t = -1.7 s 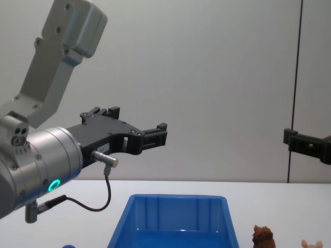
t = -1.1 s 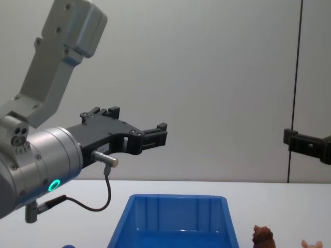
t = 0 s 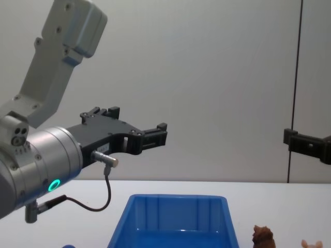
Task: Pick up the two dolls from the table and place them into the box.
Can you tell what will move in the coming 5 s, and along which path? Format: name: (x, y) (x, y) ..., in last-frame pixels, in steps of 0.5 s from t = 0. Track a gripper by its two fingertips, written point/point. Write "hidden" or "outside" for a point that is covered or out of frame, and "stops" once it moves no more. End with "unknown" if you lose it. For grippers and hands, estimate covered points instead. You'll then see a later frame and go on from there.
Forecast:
pink toy pig: (312, 245) (312, 245) (312, 245) (312, 245) (312, 245) (312, 245) (311, 245) (311, 243) (315, 231) (289, 193) (235, 191)
right gripper: (289, 136)/(330, 127) (296, 152)/(330, 143) (302, 168)/(330, 159) (309, 195)/(330, 185) (310, 231)/(330, 220) outside outside outside (310, 242)/(328, 239) (283, 199)/(304, 193) (233, 188)/(255, 180)

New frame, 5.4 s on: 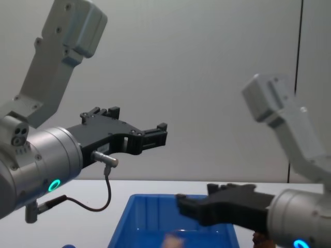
brown toy lion: (264, 238) (264, 238) hidden (264, 238) (264, 238) (264, 238) (263, 237) (258, 229) (242, 200) (203, 192) (188, 242)
right gripper: (180, 200)/(212, 190) (180, 212)/(224, 197) (217, 223)/(266, 205) (252, 236)/(304, 219) (263, 247)/(316, 236) (259, 247)/(309, 247) outside outside (240, 219)/(264, 215) (199, 200)/(226, 195) (178, 204)/(216, 192)

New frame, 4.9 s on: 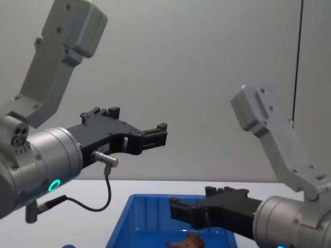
rounded blue toy: (69, 246) (69, 246) (69, 246) (69, 246) (69, 246) (69, 246) (69, 246) hidden hidden (69, 245) (72, 241)
left gripper: (115, 113)/(162, 129) (115, 113)/(162, 129) (115, 113)/(162, 129) (113, 115)/(160, 131) (102, 128)/(148, 143) (82, 158)/(127, 170) (63, 189)/(108, 197) (51, 215)/(97, 221) (51, 234)/(95, 237) (54, 246)/(94, 246) (59, 237)/(87, 238)
right gripper: (174, 204)/(210, 192) (200, 204)/(247, 191) (250, 204)/(301, 193) (278, 206)/(329, 196) (287, 207)/(330, 196) (290, 207)/(330, 196) stops

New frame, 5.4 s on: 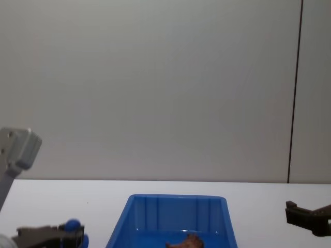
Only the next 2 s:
rounded blue toy: (74, 237) (100, 204) (127, 172) (184, 226) (208, 243)
left gripper: (63, 230)/(81, 232) (89, 196)/(106, 199) (115, 162)/(131, 166) (140, 149)/(168, 158) (148, 146)/(187, 158)

